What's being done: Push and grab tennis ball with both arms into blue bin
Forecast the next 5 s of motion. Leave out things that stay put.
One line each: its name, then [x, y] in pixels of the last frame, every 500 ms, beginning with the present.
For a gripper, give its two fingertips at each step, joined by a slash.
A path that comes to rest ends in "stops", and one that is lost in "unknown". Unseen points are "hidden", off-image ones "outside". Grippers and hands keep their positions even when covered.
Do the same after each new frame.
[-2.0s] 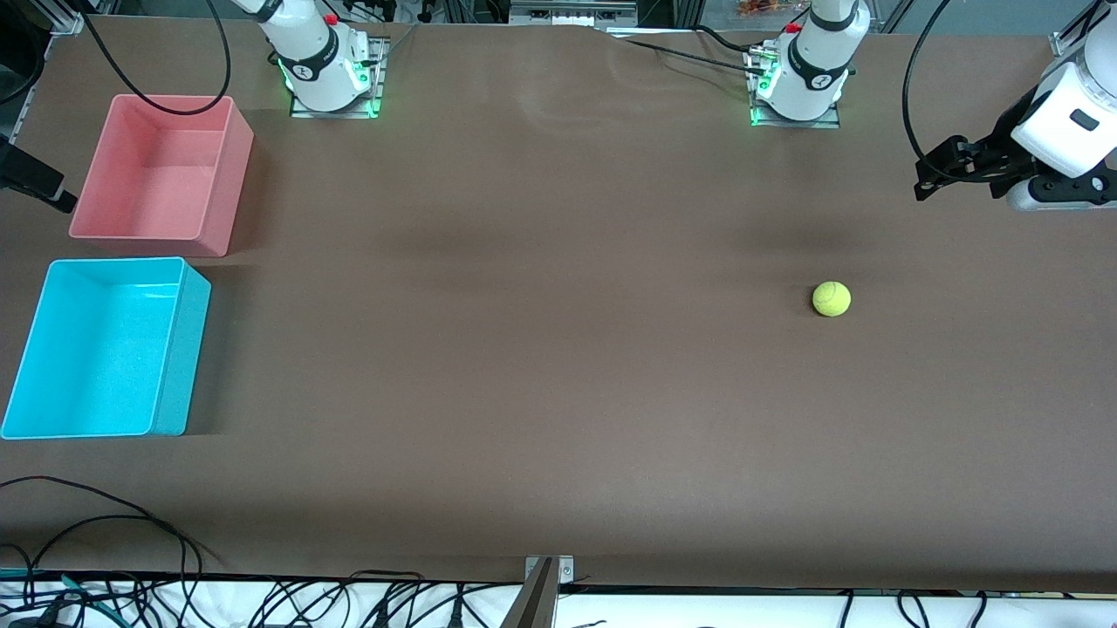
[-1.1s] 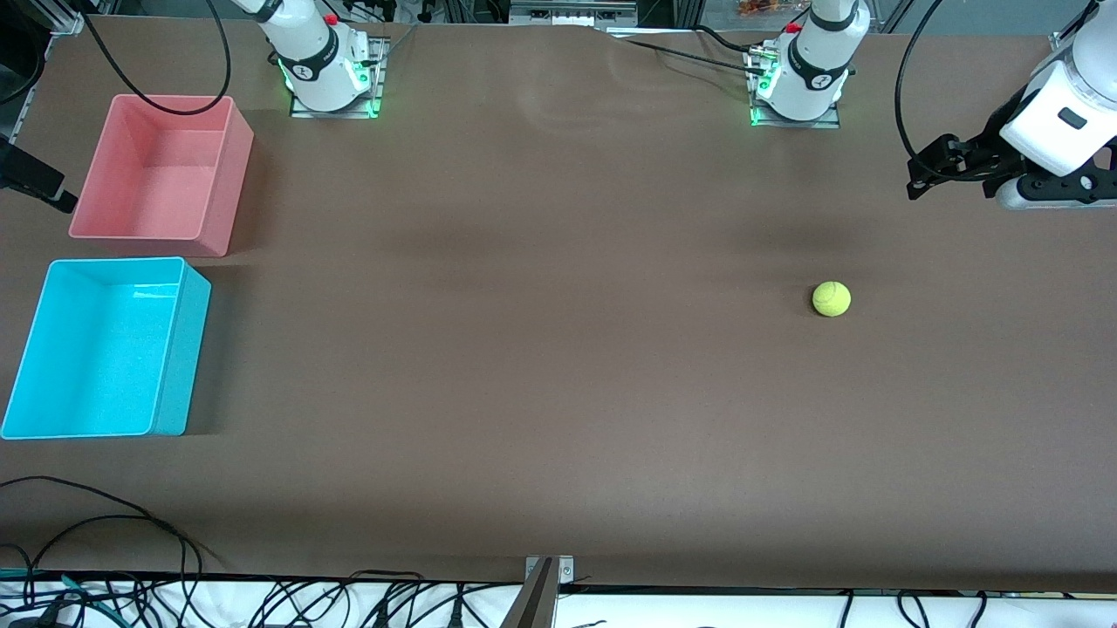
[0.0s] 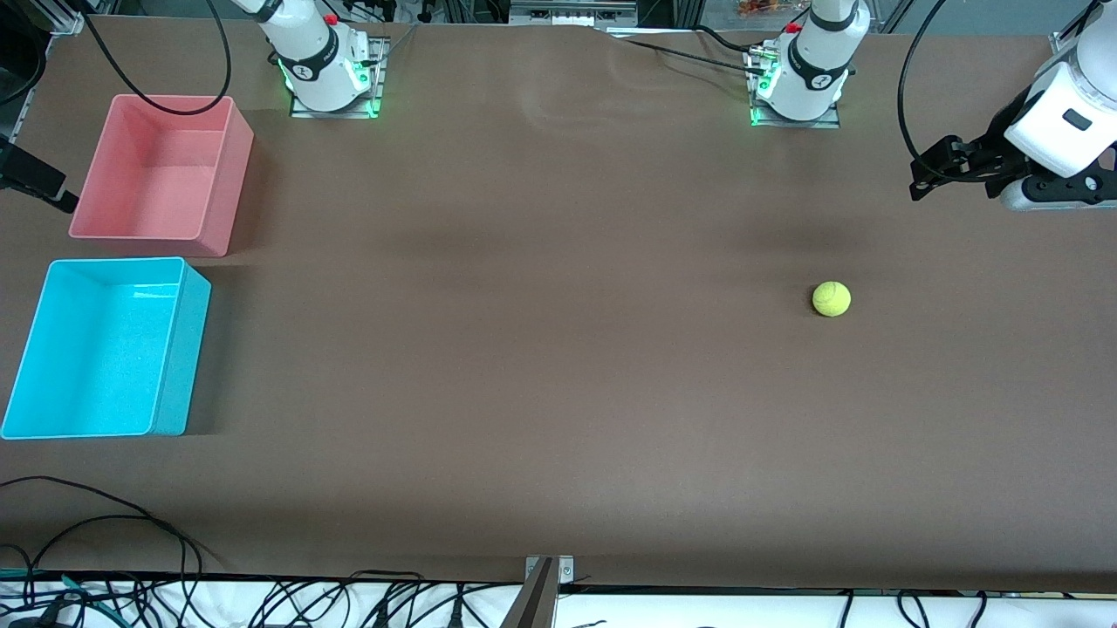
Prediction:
robot's left gripper: [918, 189]/[987, 187] [918, 189]/[987, 187] [918, 189]/[987, 187] [918, 190]/[987, 188] [918, 190]/[987, 188] [918, 190]/[987, 187] [918, 189]/[987, 187] [918, 189]/[987, 187] [915, 189]/[984, 187] [923, 200]/[992, 197] [928, 230]/[992, 224]

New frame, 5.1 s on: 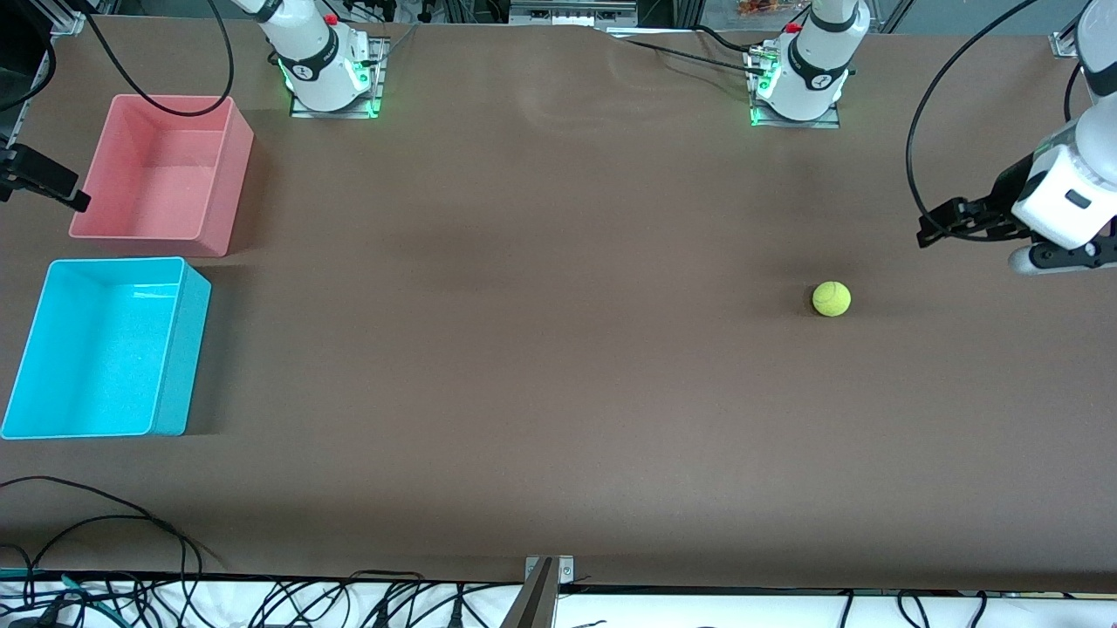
robot's left gripper: [924, 237]/[987, 231] [913, 257]/[971, 249] [918, 279]/[972, 269] [887, 293]/[937, 285] [862, 298]/[910, 297] [859, 294]/[882, 301] [879, 295]/[880, 296] [874, 302]/[874, 302] [865, 306]/[865, 306] stops

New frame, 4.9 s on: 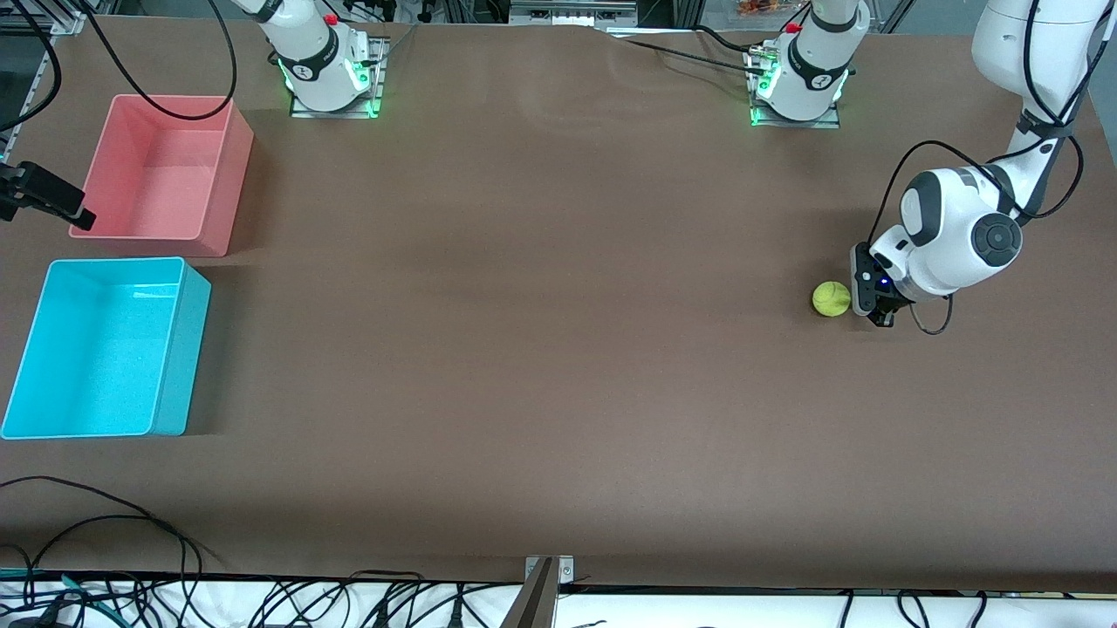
yellow tennis ball: [831, 298] [824, 298] [742, 294] [620, 280] [512, 267] [427, 258] [355, 250] [295, 244] [257, 239] stops
robot's left gripper: [860, 304]/[860, 304] [856, 304]/[856, 305] [766, 304]/[767, 305] [764, 306]/[765, 306] [783, 299]/[787, 307] [820, 279]/[841, 315] [835, 273]/[864, 315] [857, 263]/[889, 305] [887, 226]/[921, 270] [904, 196]/[952, 231] [918, 175]/[977, 200]
robot's right gripper: [15, 214]/[88, 223] [16, 214]/[88, 223] [16, 214]/[88, 223] [16, 214]/[88, 223] [16, 214]/[88, 223] [16, 214]/[88, 223] [17, 214]/[89, 223] [73, 211]/[142, 216] [123, 201]/[188, 203] [172, 190]/[232, 190] [201, 205]/[256, 202]

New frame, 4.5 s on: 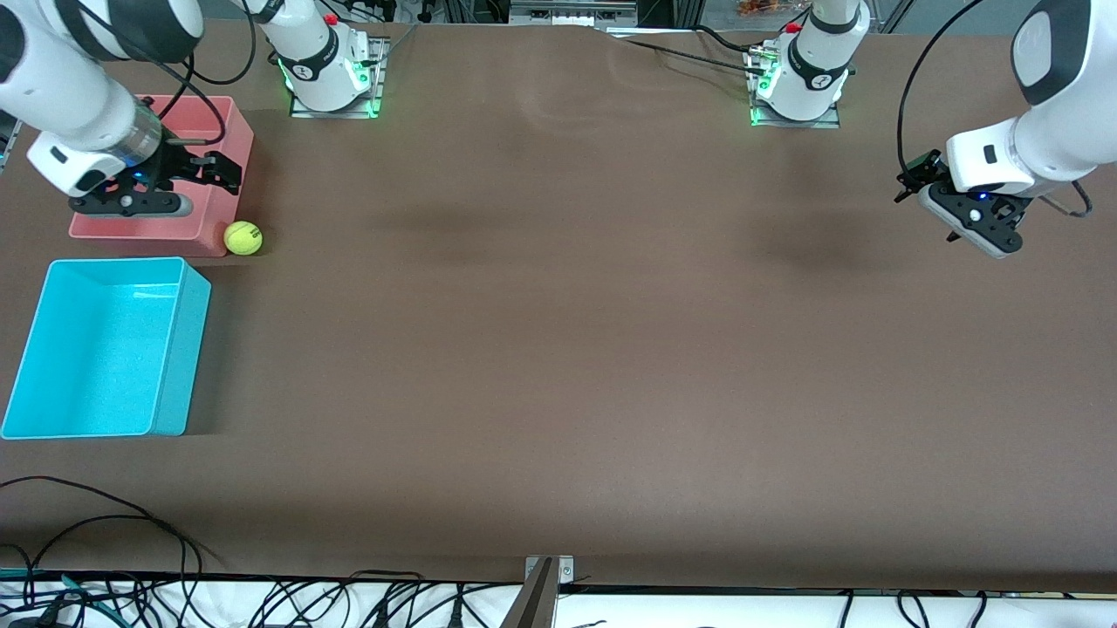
yellow tennis ball: [243, 237] [250, 237] [258, 237] [262, 237] [262, 237] [262, 237] [236, 246] [184, 263] [145, 287] [149, 293] [158, 292]
robot's left gripper: [904, 197]/[952, 232] [917, 177]/[976, 201] [942, 123]/[1010, 143] [944, 102]/[1016, 118] [947, 103]/[1020, 115] [951, 108]/[1025, 120] [964, 126]/[1038, 138] [972, 132]/[1046, 143] stops
robot's right gripper: [172, 190]/[232, 190] [200, 205]/[255, 202] [217, 236]/[269, 230] [237, 232]/[283, 227] [239, 236]/[283, 230] [246, 235]/[278, 231] [219, 238]/[254, 234] [160, 259]/[198, 248] [121, 290]/[155, 272] [132, 298]/[160, 278] [147, 296]/[169, 275]

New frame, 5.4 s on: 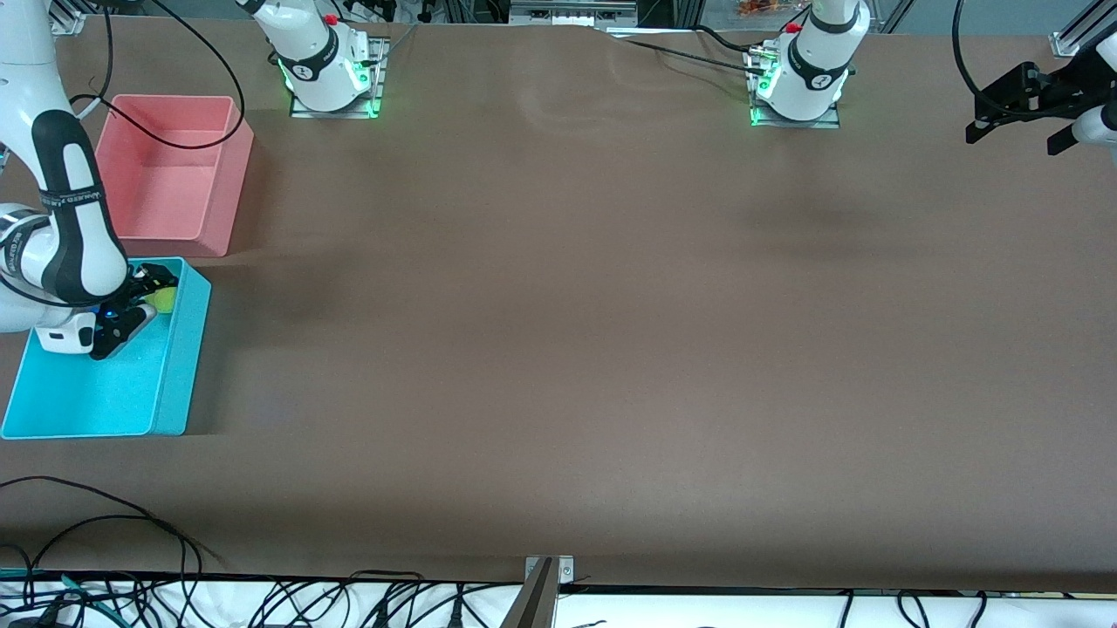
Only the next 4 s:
robot's right gripper: [155, 303]/[176, 283] [140, 317]/[172, 288] [113, 306]/[150, 281] [83, 295]/[134, 278] [78, 271]/[140, 267] [57, 238]/[124, 243] [58, 212]/[125, 224] [111, 219]/[173, 231] [85, 193]/[151, 201]

